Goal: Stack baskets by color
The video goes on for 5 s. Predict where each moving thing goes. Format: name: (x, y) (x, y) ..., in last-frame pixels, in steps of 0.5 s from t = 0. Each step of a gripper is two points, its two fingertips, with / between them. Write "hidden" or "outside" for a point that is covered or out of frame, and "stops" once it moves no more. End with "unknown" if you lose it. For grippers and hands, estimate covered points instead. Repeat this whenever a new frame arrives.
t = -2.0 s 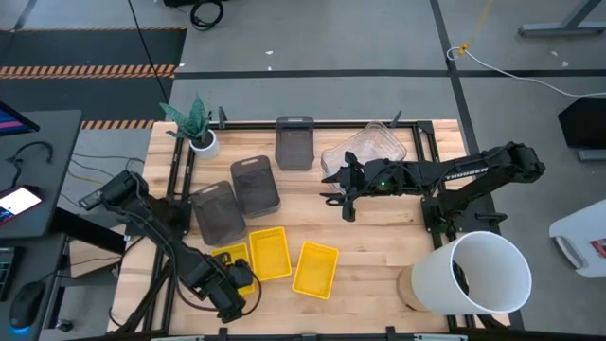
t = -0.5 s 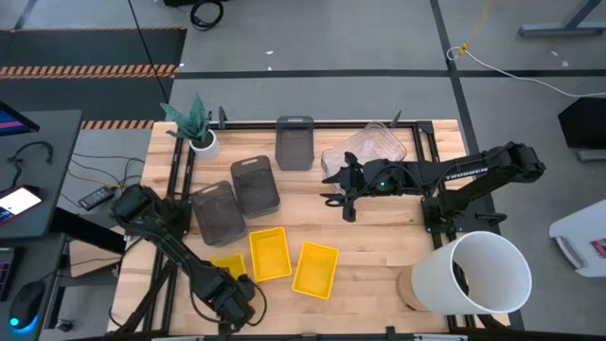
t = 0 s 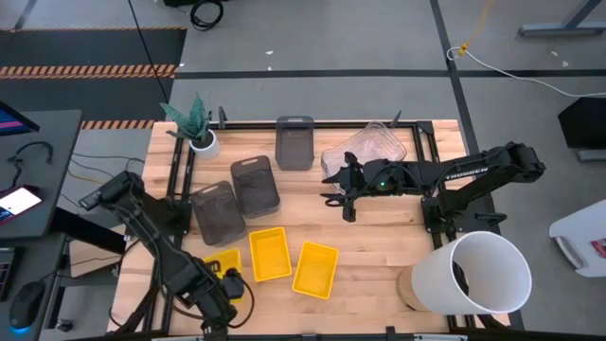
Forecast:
yellow basket: (223, 276) (241, 246) (252, 250) (264, 254) stops
yellow basket: (315, 270) (315, 270) (315, 270) (315, 270) (315, 270) (315, 270) (315, 270) (315, 270) (310, 266) (305, 261) (297, 257)
robot's left gripper: (220, 308)/(220, 308) (241, 278)/(242, 278) (267, 276)/(267, 277) (267, 282)/(267, 282) (263, 279)/(266, 290) (289, 274)/(290, 288) (316, 284)/(314, 298) (315, 292)/(313, 303) (312, 294)/(311, 300) (315, 288)/(315, 289) (293, 284)/(293, 284)
robot's right gripper: (320, 195)/(321, 183) (320, 193)/(321, 181) (320, 193)/(321, 181) (320, 195)/(321, 183) (320, 196)/(321, 184) (321, 195)/(322, 183) (334, 193)/(335, 181) (340, 195)/(342, 183) stops

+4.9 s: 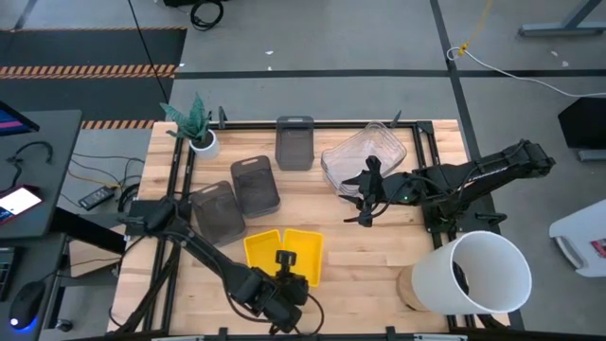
yellow basket: (301, 258) (281, 256) (266, 256) (267, 260) stops
robot's left gripper: (299, 284)/(299, 285) (278, 282)/(278, 283) (272, 280)/(272, 280) (270, 280)/(273, 288) (259, 266)/(261, 276) (247, 255)/(249, 263) (240, 242)/(242, 249) (229, 236)/(232, 243) (227, 238)/(230, 245) (228, 243)/(231, 249) (228, 248)/(229, 249)

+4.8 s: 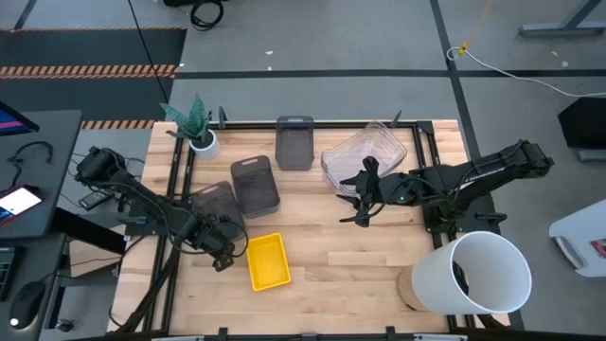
gray translucent basket: (218, 214) (215, 207) (212, 199) (221, 190) (239, 178) (251, 181) (254, 186) (255, 190) stops
robot's left gripper: (228, 246)/(230, 250) (227, 249)/(227, 249) (224, 236)/(224, 236) (229, 225)/(229, 225) (250, 210)/(250, 210) (260, 210)/(260, 210) (263, 217)/(263, 219) (262, 215)/(265, 224) (261, 212)/(266, 225) (266, 208)/(270, 221) (280, 200)/(283, 212)

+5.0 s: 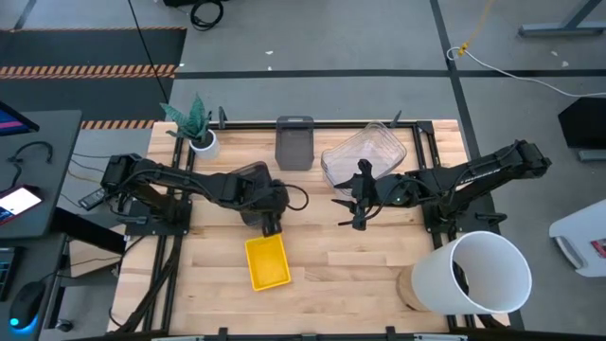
gray translucent basket: (294, 143) (294, 143) (294, 143) (294, 143) (294, 143) (294, 143) (294, 143) (293, 140) (290, 135) (282, 140) (267, 161)
robot's left gripper: (280, 200)/(283, 212) (297, 185)/(298, 196) (308, 185)/(308, 194) (310, 169)/(311, 176) (303, 153)/(305, 160) (304, 156)/(305, 160) (299, 160)/(300, 167) (295, 168)/(296, 173) (294, 170)/(294, 170) (290, 163)/(290, 163) (280, 194)/(280, 194)

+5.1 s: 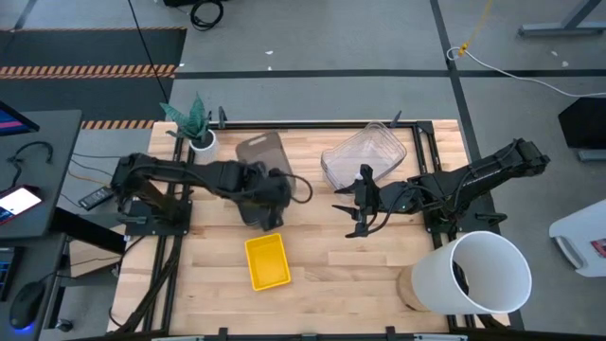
gray translucent basket: (264, 166) (251, 184) (249, 190) (253, 188) (252, 184) (254, 194) (255, 198) stops
robot's left gripper: (277, 198)/(277, 198) (265, 214)/(265, 214) (264, 222)/(264, 222) (266, 221)/(266, 221) (264, 215)/(264, 215) (264, 223)/(264, 224) (262, 221)/(265, 229) (264, 221)/(266, 232) (255, 253)/(254, 263) (247, 249)/(247, 253) (243, 232)/(243, 232)

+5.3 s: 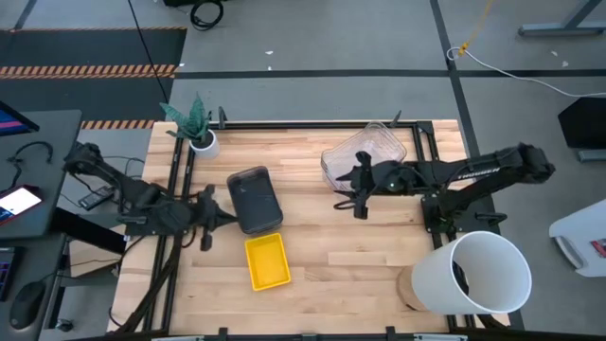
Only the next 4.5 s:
robot's left gripper: (238, 221)/(238, 221) (232, 205)/(232, 205) (224, 195)/(224, 195) (232, 201)/(232, 201) (226, 208)/(226, 208) (225, 222)/(225, 222) (222, 226)/(222, 226) stops
robot's right gripper: (334, 191)/(335, 180) (352, 180)/(354, 170) (372, 173)/(374, 163) (382, 176)/(383, 166) (378, 182)/(378, 173) stops

